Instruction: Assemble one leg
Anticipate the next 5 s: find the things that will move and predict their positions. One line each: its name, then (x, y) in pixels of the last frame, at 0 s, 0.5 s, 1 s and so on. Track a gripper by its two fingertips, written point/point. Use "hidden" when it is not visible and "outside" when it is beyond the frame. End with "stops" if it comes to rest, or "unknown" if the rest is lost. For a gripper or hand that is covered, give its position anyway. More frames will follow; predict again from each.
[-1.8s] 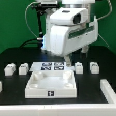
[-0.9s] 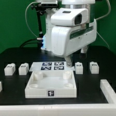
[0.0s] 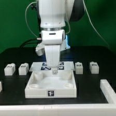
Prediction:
white square tabletop: (51, 85) (51, 85) (51, 86) (48, 86) (48, 87) (68, 90) (80, 92) stops
gripper: (55, 73)/(55, 66) (53, 79)/(54, 72) (54, 77)/(54, 74) (54, 76)/(54, 75) (53, 77)/(53, 76) (77, 83)/(77, 82) (79, 84)/(79, 83) (79, 86)/(78, 81) (79, 89)/(78, 79) (80, 80)/(80, 71) (92, 67)/(99, 61)

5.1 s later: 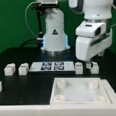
white table leg with tags: (94, 68) (94, 68) (94, 68) (94, 68) (94, 68) (95, 68) (96, 67) (95, 64) (92, 53) (92, 57) (96, 66)
gripper: (91, 67)/(99, 61) (89, 65)/(104, 63) (88, 64)/(104, 63) (90, 64)/(106, 64) (90, 67)/(106, 66) (89, 68)/(104, 68) (93, 68)/(100, 68) (93, 66)/(100, 66) (90, 54)/(98, 53) (86, 53)/(95, 51) (88, 47)/(99, 45)

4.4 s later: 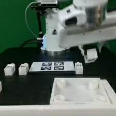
white table leg with tags: (91, 56) (95, 64) (100, 72) (103, 79) (99, 83) (100, 87) (102, 88) (103, 88) stops
gripper: (87, 55)/(96, 54) (88, 47)/(99, 45) (91, 52)/(102, 50) (98, 70)/(108, 69) (93, 73)/(104, 72) (93, 79)/(104, 78) (95, 79)/(106, 78) (89, 80)/(112, 77) (90, 78)/(114, 74) (91, 80)/(115, 75) (93, 79)/(115, 73)

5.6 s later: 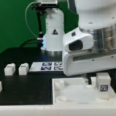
gripper: (91, 84)/(115, 80) (96, 84)/(112, 82) (96, 83)/(107, 84) (101, 83)/(107, 85) (98, 82)/(112, 87) (95, 85)/outside (90, 87)/(112, 84) (95, 85)/(106, 86) (98, 83)/(102, 88) (96, 82)/(110, 89) (90, 85)/(114, 86)

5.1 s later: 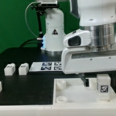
white table leg with tags: (103, 89) (103, 89) (101, 88) (102, 89) (103, 89) (103, 89) (103, 89) (103, 89) (103, 90) (104, 89) (102, 90)
gripper: (89, 86)/(114, 85) (91, 87)/(110, 84) (96, 85)/(107, 86) (102, 83)/(105, 88) (101, 82)/(107, 91) (94, 83)/(115, 89) (91, 85)/(115, 84) (98, 84)/(109, 85) (102, 84)/(107, 89) (107, 84)/(106, 89) (103, 82)/(109, 92)

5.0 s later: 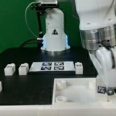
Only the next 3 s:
gripper: (103, 82)/(109, 92) (96, 81)/(114, 89) (89, 84)/(114, 86) (97, 84)/(107, 86) (100, 83)/(104, 87) (103, 83)/(103, 88) (103, 80)/(103, 91)

